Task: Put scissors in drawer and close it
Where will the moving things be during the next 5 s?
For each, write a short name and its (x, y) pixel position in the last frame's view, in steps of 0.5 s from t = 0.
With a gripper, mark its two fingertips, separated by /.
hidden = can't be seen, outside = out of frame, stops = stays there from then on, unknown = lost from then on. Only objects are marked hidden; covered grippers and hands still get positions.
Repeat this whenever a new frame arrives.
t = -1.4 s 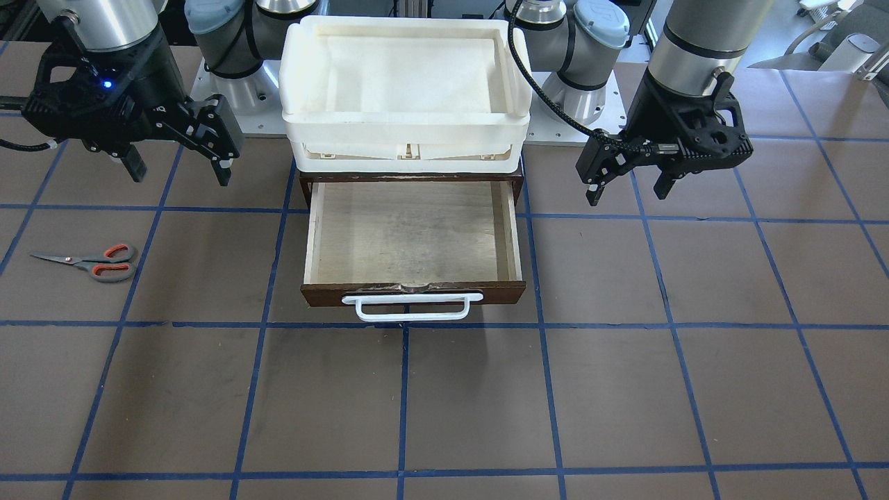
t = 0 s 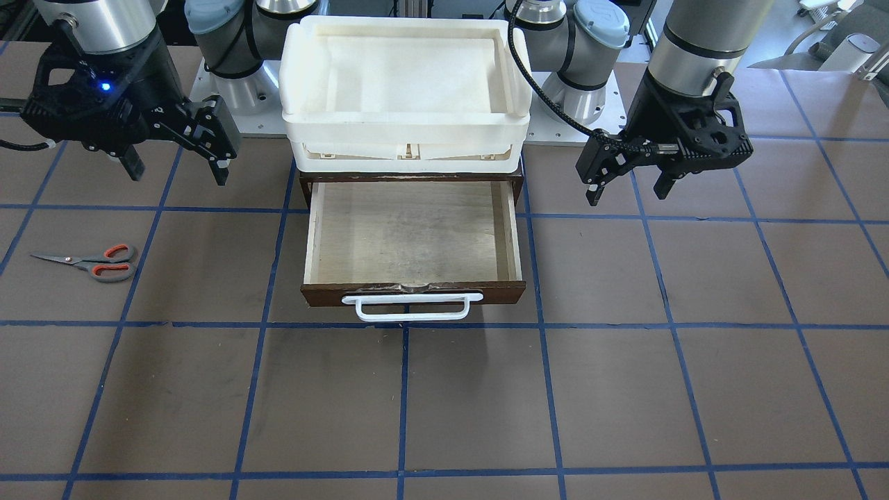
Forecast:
robot's right gripper: (221, 179)/(144, 175) (191, 182)/(117, 189) (113, 179)/(49, 205) (74, 190)/(22, 222) (77, 203)/(40, 241) (83, 223)/(52, 261) (92, 229)/(66, 267) (93, 237)/(70, 273) (96, 241)/(75, 276) (96, 245)/(77, 278) (93, 250)/(79, 274)

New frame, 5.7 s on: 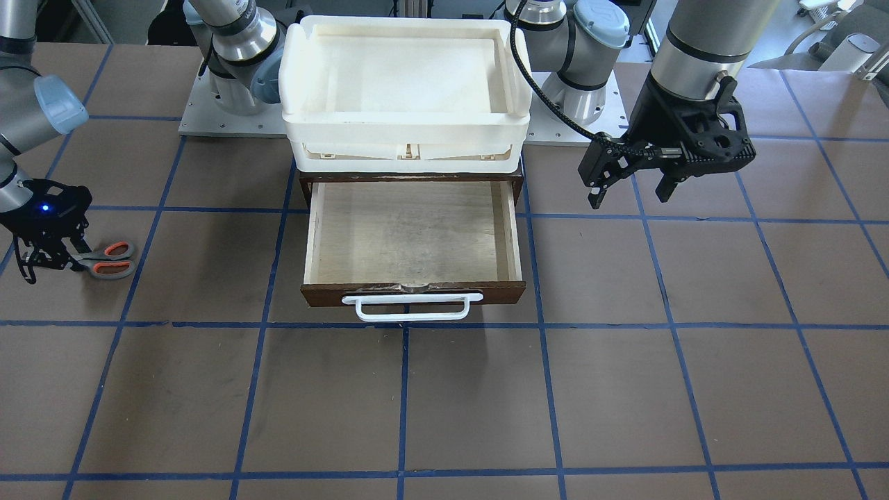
scissors with orange and grey handles: (90, 258) (74, 261) (59, 263) (84, 258) (148, 248) (220, 242) (298, 239) (363, 237) (398, 238) (412, 238) (421, 241)
robot's right gripper: (89, 256)/(81, 270) (71, 260)/(63, 273) (47, 264)/(39, 278) (55, 259)/(48, 275) (124, 241)/(116, 258) (215, 232)/(207, 250) (296, 230)/(292, 247) (354, 231)/(351, 247) (402, 232)/(399, 247) (415, 233)/(414, 248) (414, 233)/(411, 248)

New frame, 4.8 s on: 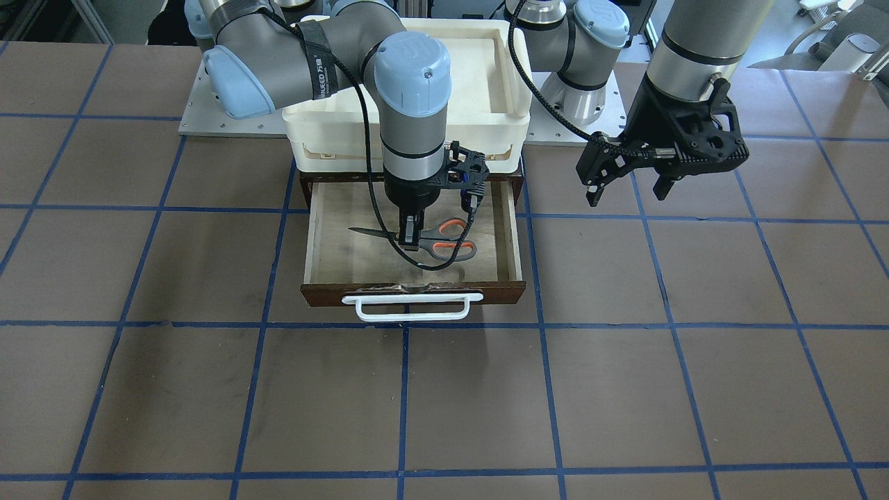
robot's left gripper: (654, 196)/(593, 202) (655, 200)/(593, 207) (657, 205)/(595, 212) (667, 230)/(601, 237) (628, 277)/(559, 279) (587, 337)/(517, 337) (529, 380)/(463, 378) (507, 379)/(447, 375) (490, 374)/(432, 369) (478, 359)/(421, 354) (476, 344)/(420, 339)
robot's right gripper: (415, 233)/(413, 247) (416, 220)/(409, 257) (416, 212)/(405, 257) (388, 206)/(360, 248) (310, 196)/(255, 233) (266, 181)/(192, 205) (270, 153)/(195, 159) (278, 145)/(206, 147) (269, 151)/(195, 152) (241, 152)/(167, 149) (235, 177)/(157, 175)

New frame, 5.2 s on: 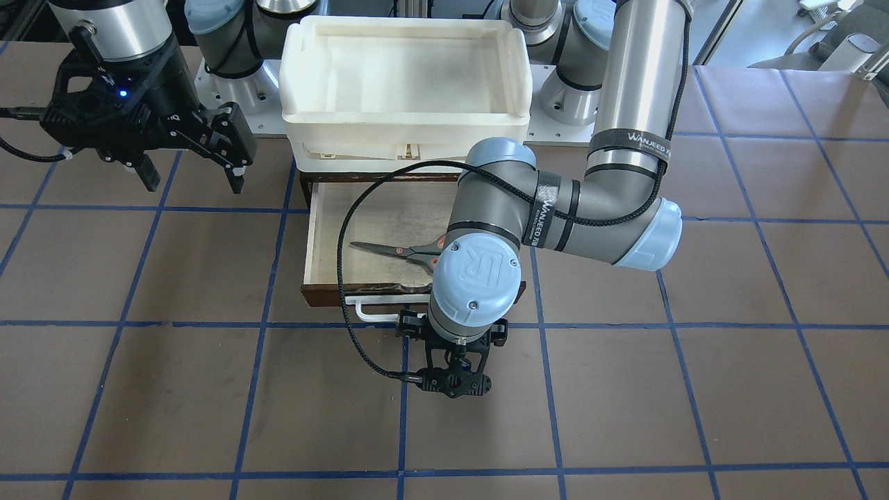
scissors with orange and grey handles: (420, 253) (420, 250) (420, 247) (420, 245) (420, 243) (420, 241) (420, 239) (420, 233) (420, 227) (420, 222) hidden
wooden drawer with white handle: (413, 243) (413, 240) (413, 238) (413, 235) (413, 233) (413, 231) (414, 229) (414, 225) (414, 219) (414, 214) (413, 204)
robot's left gripper: (477, 339)/(421, 334) (478, 332)/(422, 327) (480, 324)/(423, 320) (481, 320)/(424, 315) (484, 311)/(428, 307) (491, 316)/(433, 312) (486, 329)/(429, 325) (481, 315)/(425, 311) (481, 305)/(425, 300) (484, 290)/(428, 285) (488, 271)/(433, 267)

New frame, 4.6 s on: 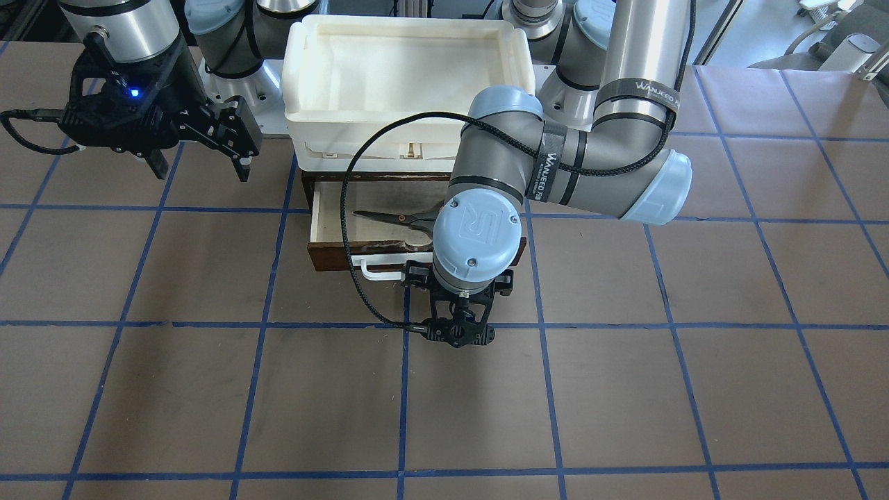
wooden drawer with white handle: (414, 214) (413, 203) (413, 193) (412, 185) (411, 179) stops
robot's left gripper: (484, 287)/(429, 283) (489, 269)/(433, 265) (491, 250)/(438, 247) (494, 232)/(441, 229) (496, 222)/(443, 219) (498, 217)/(445, 215) (498, 212)/(446, 209) (501, 206)/(448, 203) (542, 213)/(481, 212) (606, 208)/(539, 214) (616, 175)/(549, 181)

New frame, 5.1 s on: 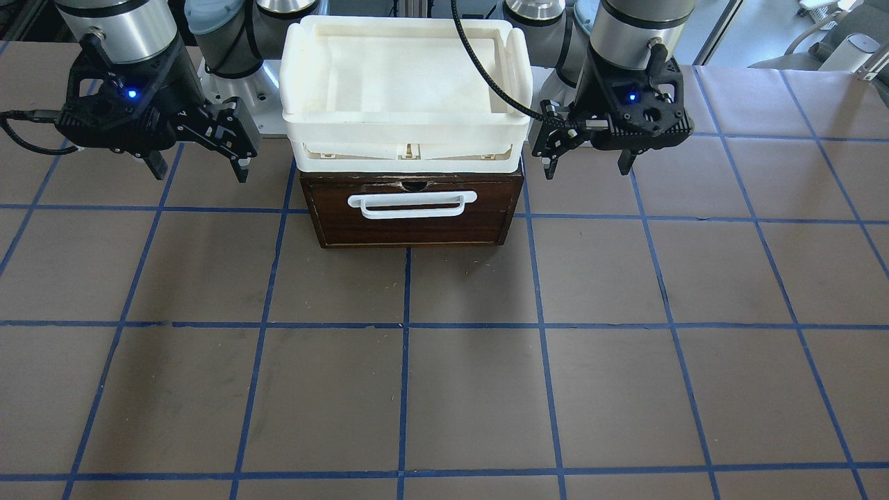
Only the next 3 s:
robot's left gripper: (619, 170)/(551, 175) (640, 164)/(571, 166) (638, 164)/(571, 165) (641, 161)/(573, 162) stops

